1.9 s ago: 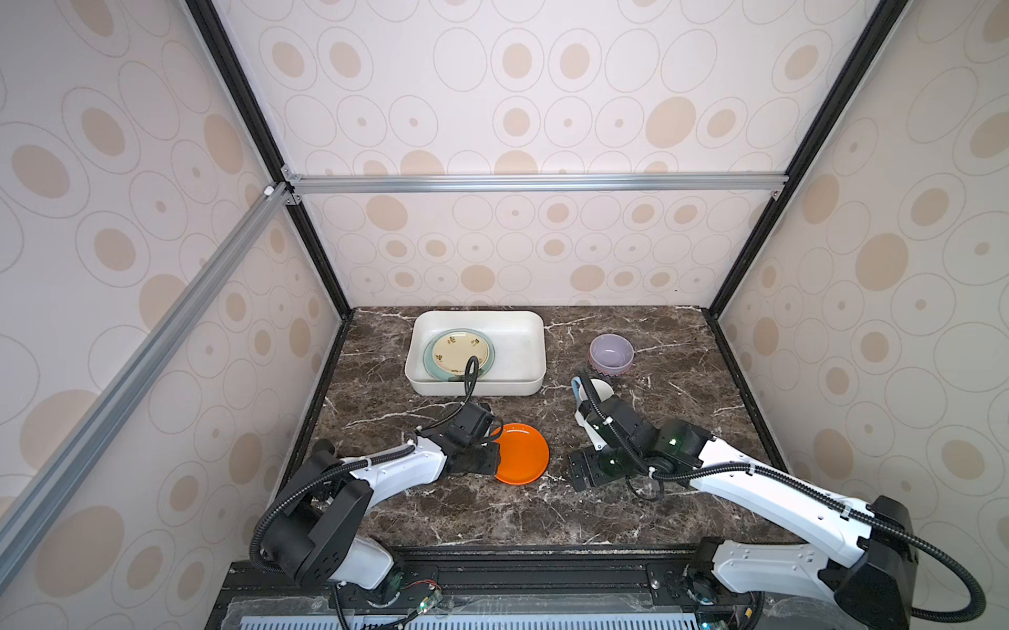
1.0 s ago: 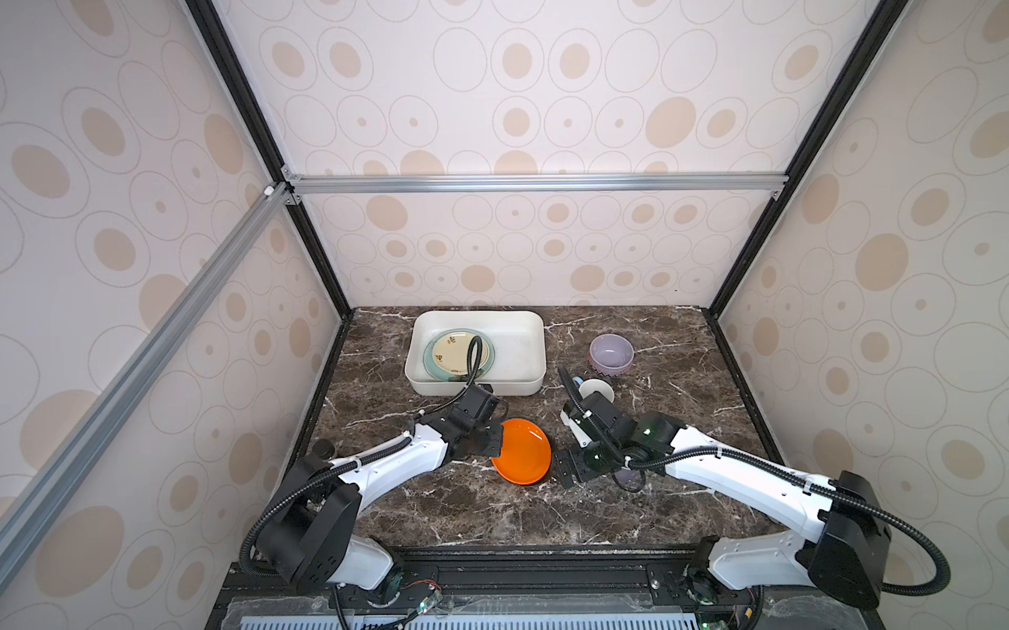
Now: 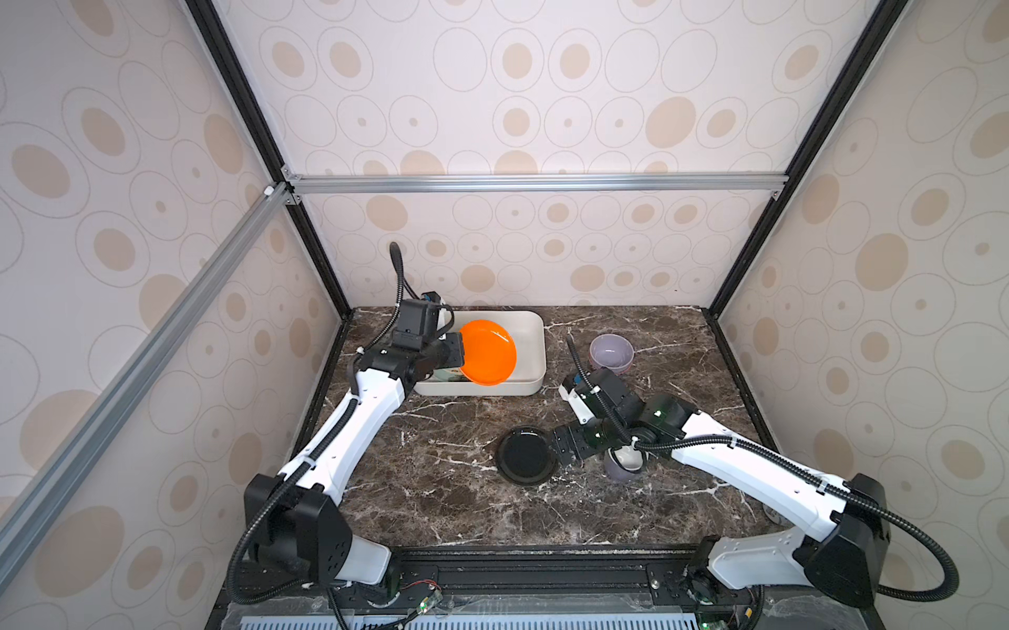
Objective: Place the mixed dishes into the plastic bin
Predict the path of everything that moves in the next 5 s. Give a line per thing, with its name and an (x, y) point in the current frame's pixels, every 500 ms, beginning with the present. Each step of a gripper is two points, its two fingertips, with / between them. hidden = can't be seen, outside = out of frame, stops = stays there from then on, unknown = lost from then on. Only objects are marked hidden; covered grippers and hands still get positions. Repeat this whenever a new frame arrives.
orange plate: (486, 351) (460, 354) stops
black plate: (525, 455) (525, 455) (525, 455) (525, 455) (525, 455) (525, 455) (525, 455) (527, 455) (535, 456) (531, 428) (496, 373)
robot's left gripper: (455, 347)/(456, 347) (435, 351)/(436, 350) (435, 341)/(436, 341) (435, 346)/(438, 345) (432, 347)/(439, 344) (468, 368)/(483, 367) (473, 445)/(490, 445) (490, 462)/(506, 462) (510, 450)/(511, 450) (506, 428)/(508, 428) (460, 357)/(462, 357)
robot's right gripper: (547, 446)/(582, 432) (552, 431)/(587, 420) (536, 411)/(570, 401) (512, 386)/(544, 377) (511, 388)/(542, 378) (531, 407)/(564, 397) (558, 466)/(593, 453) (565, 478)/(601, 466) (566, 476)/(602, 464) (558, 464)/(593, 450) (547, 447)/(582, 431)

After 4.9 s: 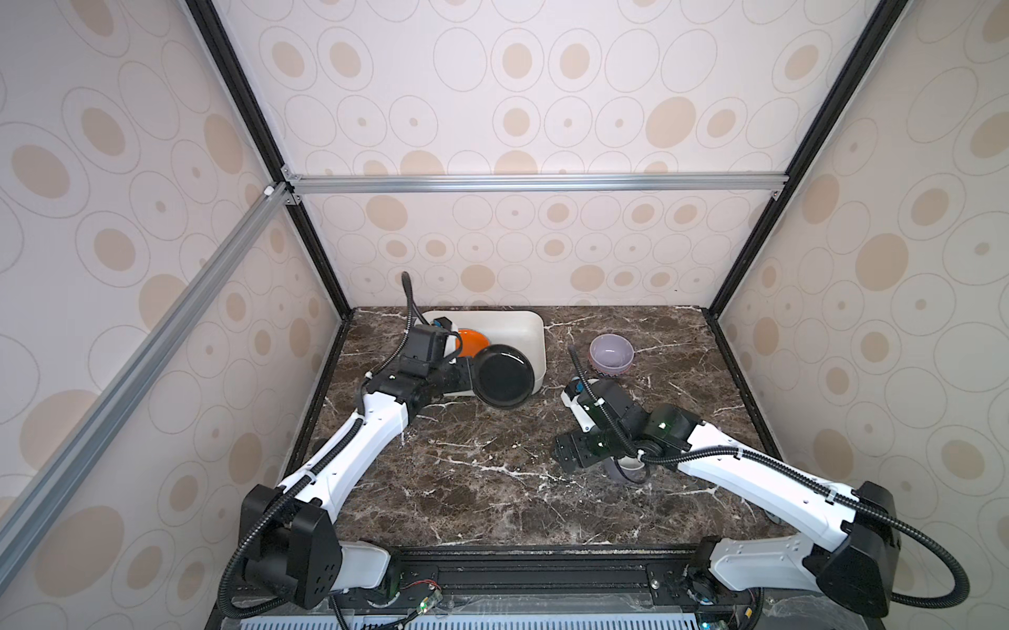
black plate: (501, 376) (472, 359) (460, 349) stops
robot's left gripper: (472, 371)/(473, 371) (433, 345)/(434, 345) (435, 340)/(437, 340) (435, 344)/(440, 341) (433, 345)/(443, 340) (468, 348)/(482, 344) (486, 414)/(507, 415) (503, 396)/(524, 397) (497, 391)/(535, 398) (478, 380)/(518, 388) (466, 380)/(506, 386)
robot's right gripper: (550, 451)/(586, 436) (538, 422)/(573, 409) (540, 406)/(575, 397) (540, 401)/(573, 393) (539, 401)/(572, 394) (552, 403)/(587, 395) (593, 433)/(633, 428) (609, 435)/(651, 436) (607, 407)/(635, 410) (603, 391)/(620, 393) (602, 399)/(615, 400)

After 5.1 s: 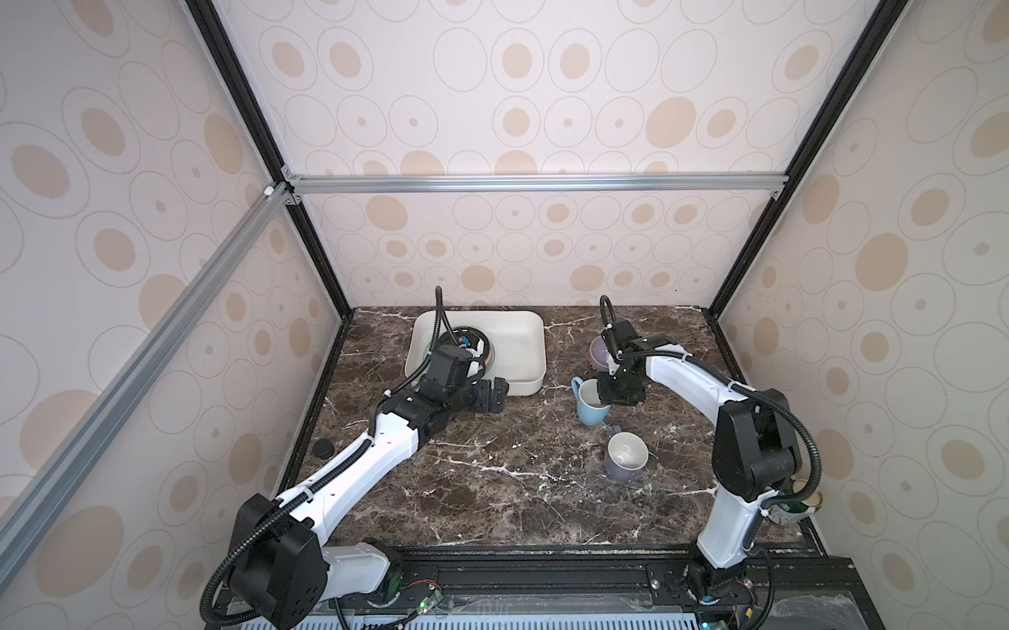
robot's left gripper: (466, 381)/(505, 387) (465, 382)/(504, 388) (464, 383)/(503, 389) (463, 383)/(502, 389) (460, 375)/(499, 381) (465, 370)/(500, 373) (457, 370)/(488, 371) (464, 378)/(483, 378) (459, 381)/(487, 382) (457, 372)/(489, 386) (471, 381)/(496, 399)
robot's right gripper: (602, 400)/(615, 401) (601, 397)/(608, 397) (594, 398)/(610, 399) (598, 384)/(620, 384) (626, 345)/(648, 348) (620, 350)/(641, 354) (617, 353)/(637, 357) stops

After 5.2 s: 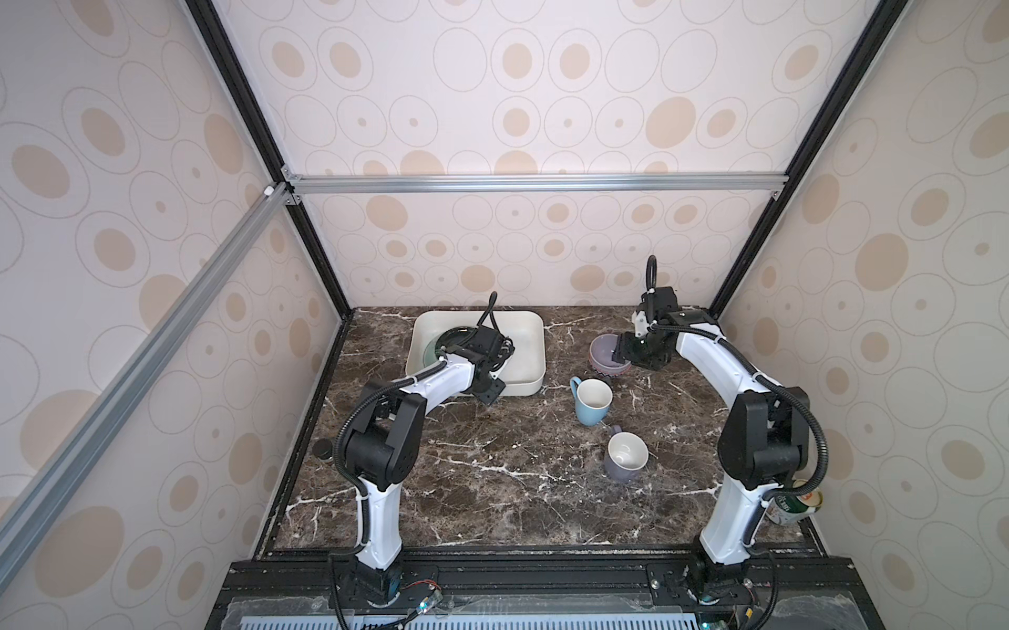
black plate: (464, 348) (454, 363) (441, 394) (453, 408) (454, 409) (454, 409) (454, 409) (457, 409) (466, 415) stops
white plastic bin: (476, 353) (472, 367) (460, 397) (471, 411) (471, 411) (471, 411) (471, 411) (475, 413) (484, 418) stops
mint green plate: (459, 356) (451, 373) (438, 405) (451, 421) (451, 421) (451, 421) (451, 421) (454, 421) (461, 426) stops
robot's left gripper: (479, 383)/(495, 396) (490, 394)/(494, 398) (496, 423)/(499, 426) (502, 424)/(521, 442) (422, 405)/(457, 399) (402, 431)/(435, 415) (400, 430)/(431, 412) (405, 428)/(434, 411) (412, 419)/(440, 403) (416, 409)/(443, 396) (416, 383)/(445, 371)
robot's right gripper: (614, 355)/(635, 360) (614, 356)/(635, 361) (616, 356)/(638, 361) (610, 361)/(632, 364) (546, 357)/(563, 353) (530, 361)/(543, 358) (531, 370)/(537, 368) (541, 390)/(542, 390) (552, 407)/(553, 407) (549, 415)/(556, 413) (559, 369)/(575, 365)

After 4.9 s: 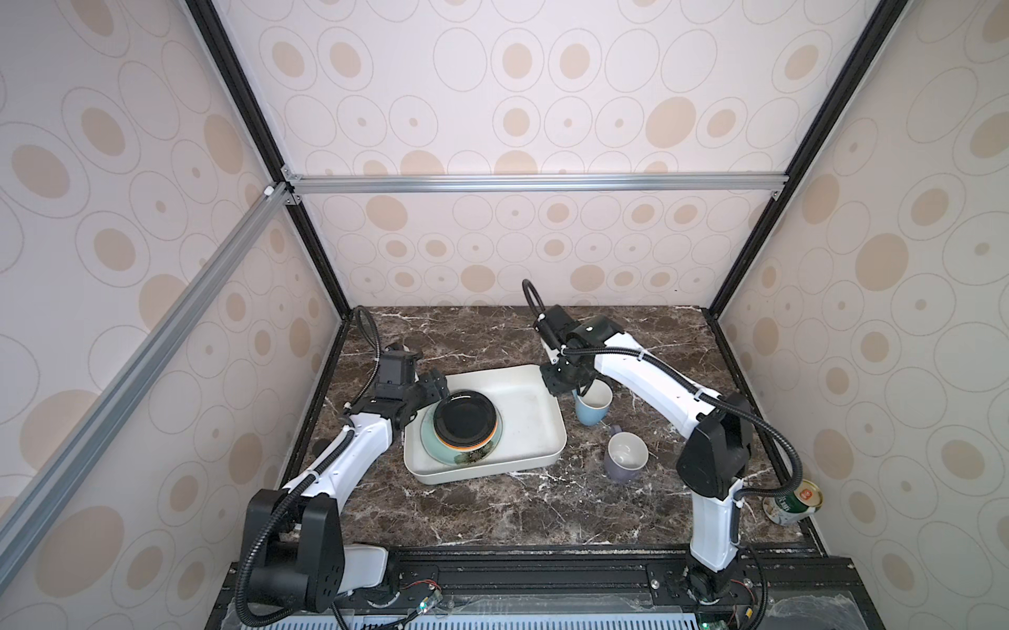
lavender bowl: hidden (612, 353) (612, 353) (611, 353) (609, 353) (609, 353) (610, 346) (607, 337) (548, 355) (520, 386) (517, 388)
robot's left gripper: (414, 392)/(443, 379) (462, 347)/(495, 345) (514, 345)/(547, 350) (515, 347)/(548, 353) (512, 352)/(544, 358) (503, 353)/(539, 360) (499, 350)/(538, 359) (492, 350)/(532, 359) (458, 366)/(502, 374) (440, 378)/(485, 385) (443, 379)/(488, 386)
robot's right gripper: (551, 386)/(565, 382) (623, 340)/(642, 341) (626, 346)/(641, 348) (626, 353)/(631, 353) (628, 353)/(629, 353) (628, 353)/(629, 354) (629, 347)/(630, 348) (627, 338)/(628, 338) (565, 351)/(566, 350) (538, 382)/(539, 382) (533, 378)/(537, 377)

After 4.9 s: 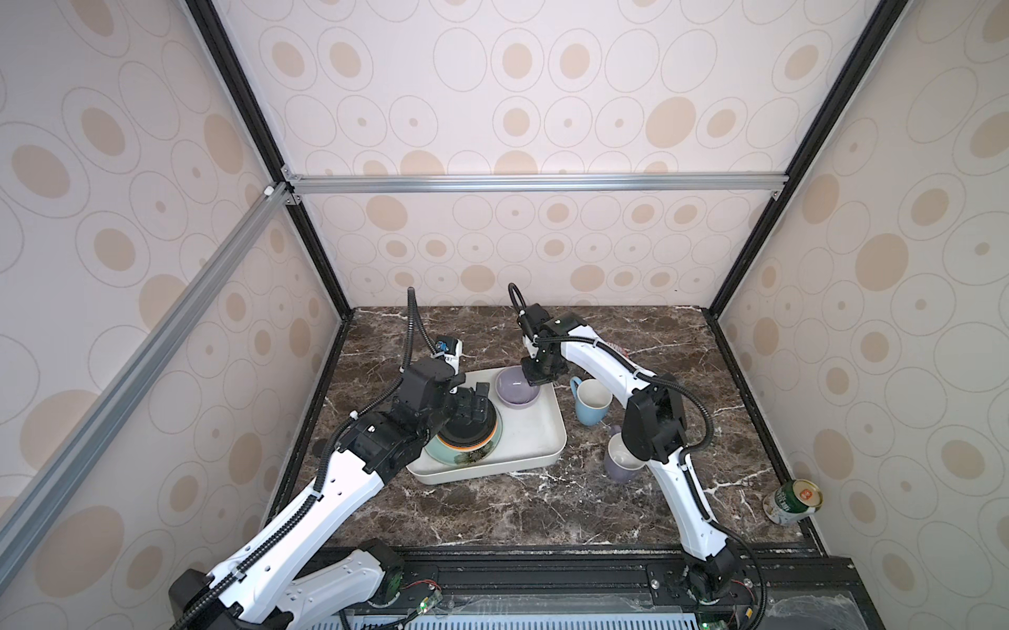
red patterned bowl: hidden hidden (607, 361) (607, 361) (606, 361) (603, 361) (602, 358) (603, 343) (566, 337) (532, 366) (517, 384)
robot's left gripper: (442, 379)/(487, 386) (445, 379)/(489, 386) (469, 362)/(511, 370) (511, 340)/(550, 348) (521, 336)/(559, 345) (517, 350)/(554, 359) (504, 347)/(543, 358) (485, 353)/(526, 363) (460, 365)/(503, 375) (436, 381)/(481, 390) (434, 387)/(479, 396)
robot's right gripper: (534, 379)/(536, 378) (529, 368)/(540, 366) (616, 330)/(633, 332) (623, 355)/(641, 359) (615, 363)/(631, 367) (620, 363)/(622, 363) (622, 362)/(623, 362) (628, 344)/(629, 344) (585, 335)/(587, 335) (536, 362)/(537, 362) (534, 379)/(535, 379)

